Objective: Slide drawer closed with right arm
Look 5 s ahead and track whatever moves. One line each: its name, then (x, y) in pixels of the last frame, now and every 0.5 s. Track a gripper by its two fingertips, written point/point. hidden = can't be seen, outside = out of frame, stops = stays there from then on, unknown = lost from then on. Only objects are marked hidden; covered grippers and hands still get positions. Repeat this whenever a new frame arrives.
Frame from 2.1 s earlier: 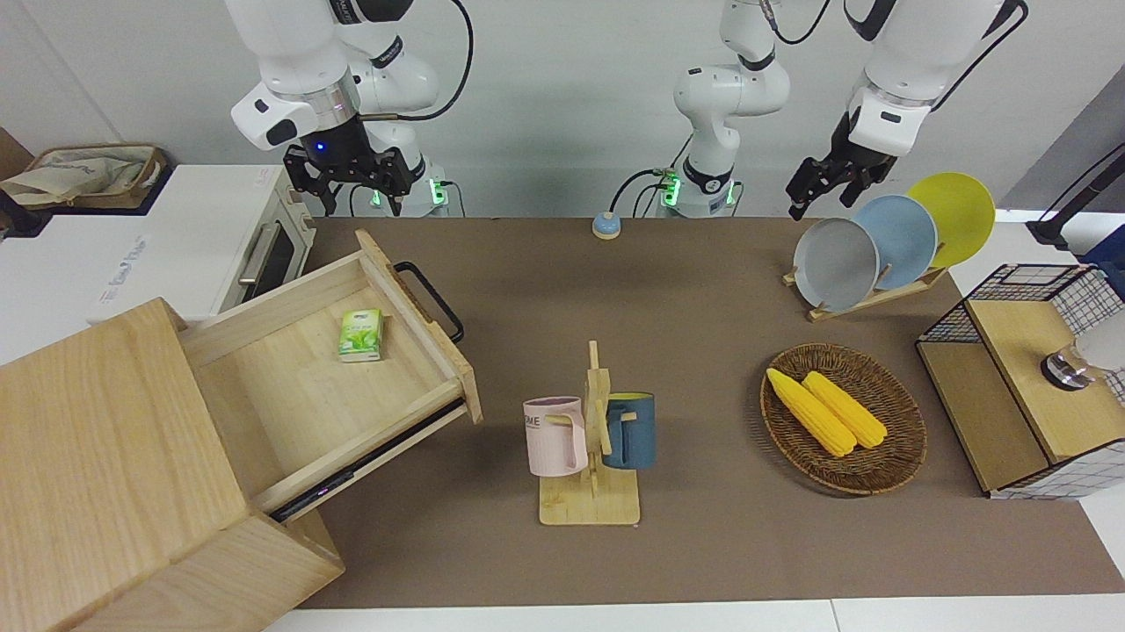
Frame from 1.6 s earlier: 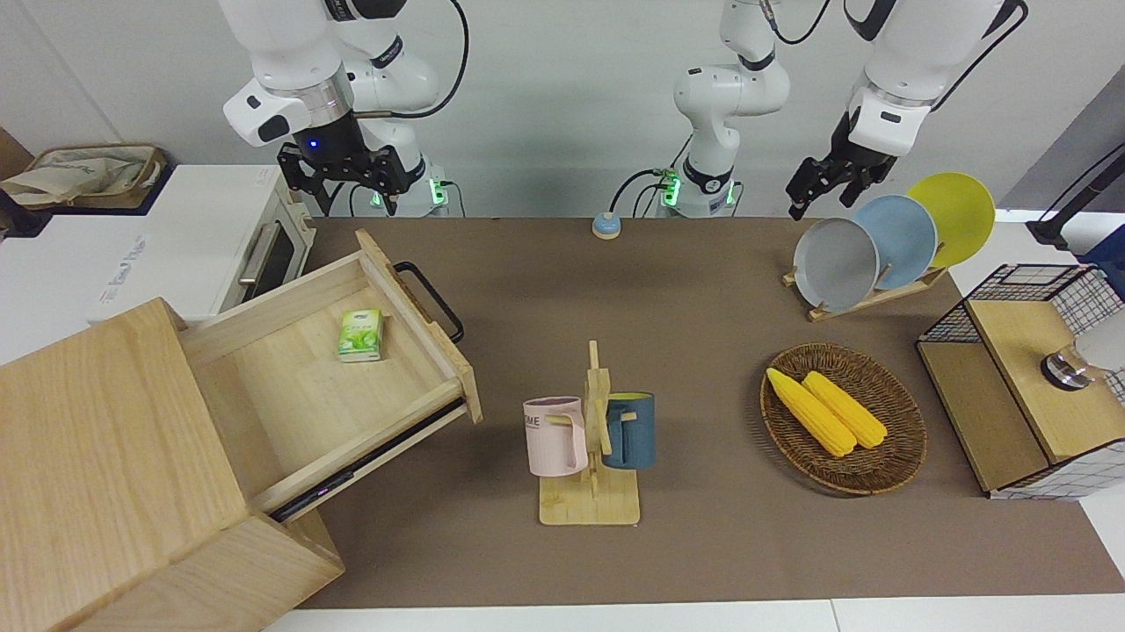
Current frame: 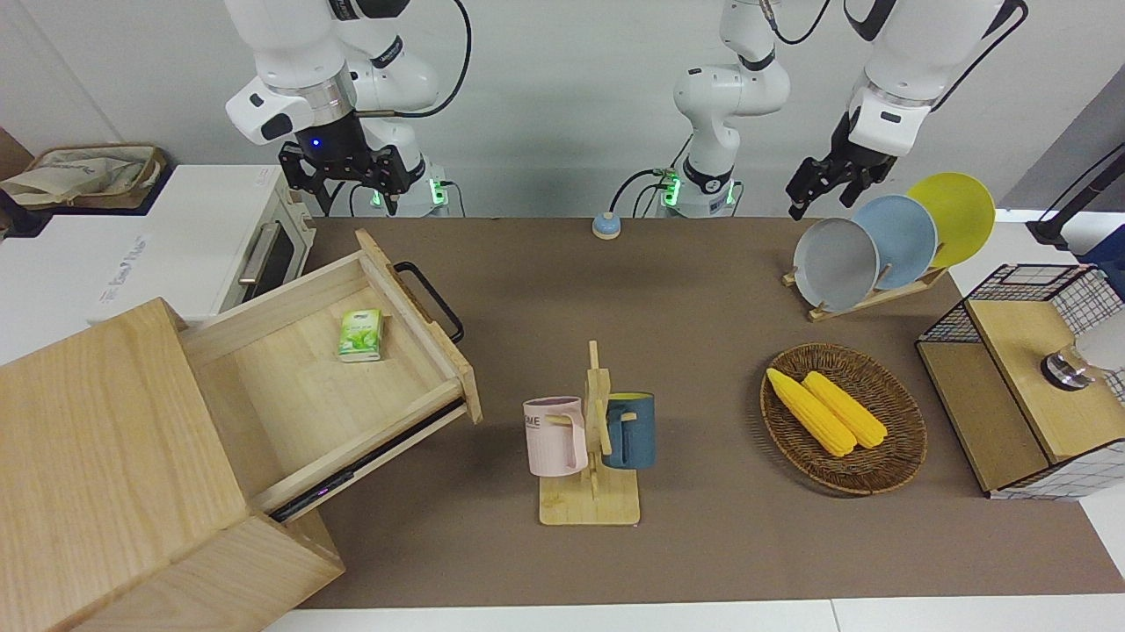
robot's right gripper: (333, 208)/(394, 210) (329, 208)/(390, 211) (320, 208)/(383, 213) (339, 211)/(387, 214) (367, 214)/(380, 215) (382, 211)/(383, 211) (422, 200)/(423, 200) (463, 208)/(464, 208) (480, 242)/(480, 242) (475, 264)/(475, 264) (481, 294)/(481, 294)

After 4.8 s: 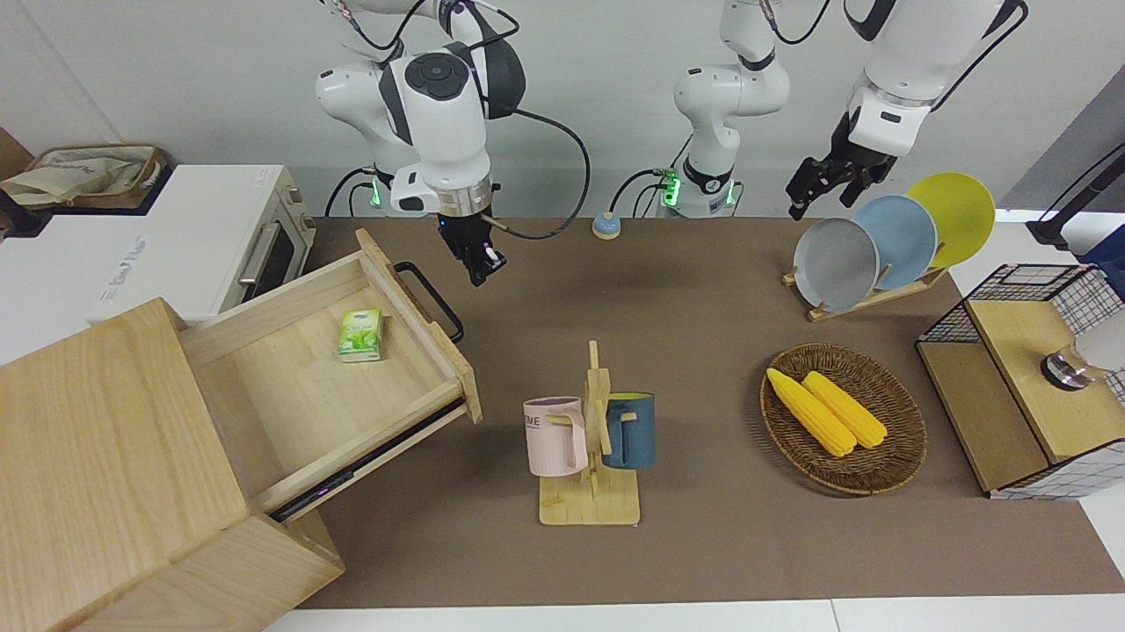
wooden drawer with black handle: (320, 374) (317, 375) (314, 377) (282, 394) (244, 414) (202, 437) (169, 455) (131, 476) stops
small green packet: (360, 335) (357, 337) (354, 338) (323, 354) (286, 374) (244, 395) (211, 413) hidden hidden hidden hidden
robot's right gripper: (480, 283)/(480, 283) (472, 300)/(472, 300) (449, 312)/(450, 312) (417, 327)/(417, 327) (384, 347)/(384, 347) (341, 364)/(342, 365) (312, 375)/(312, 375) (272, 388)/(272, 388) (271, 393)/(272, 394) (270, 397)/(270, 397) (290, 381)/(291, 382)

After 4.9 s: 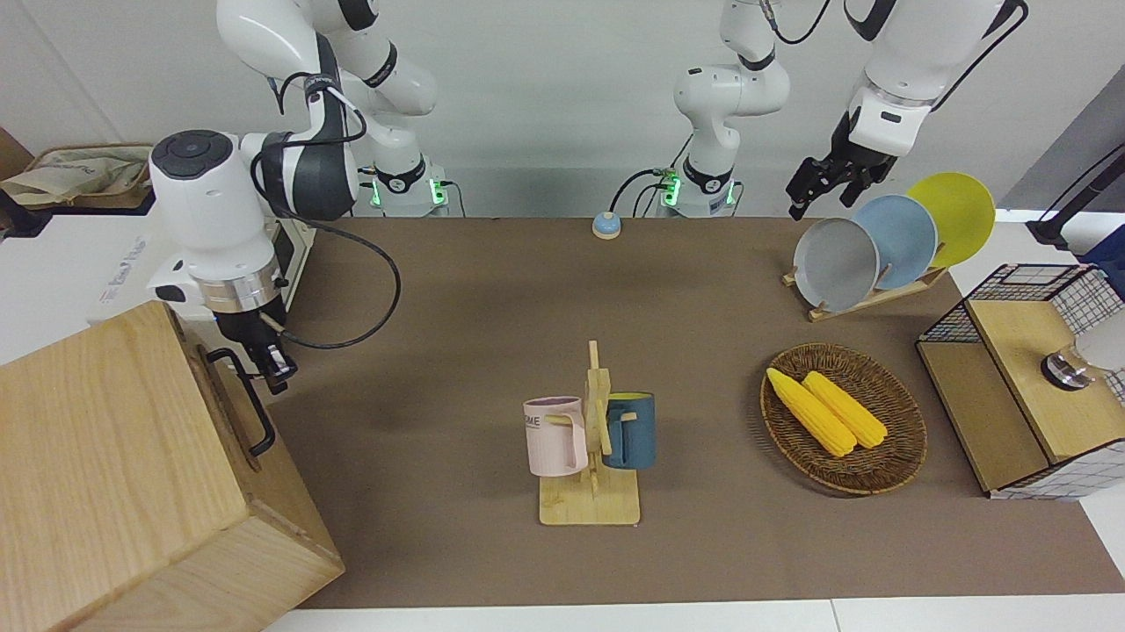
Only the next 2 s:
robot's right gripper: (278, 390)/(279, 391) (337, 344)/(337, 344) (351, 274)/(373, 280) (343, 237)/(404, 241) (339, 224)/(402, 224)

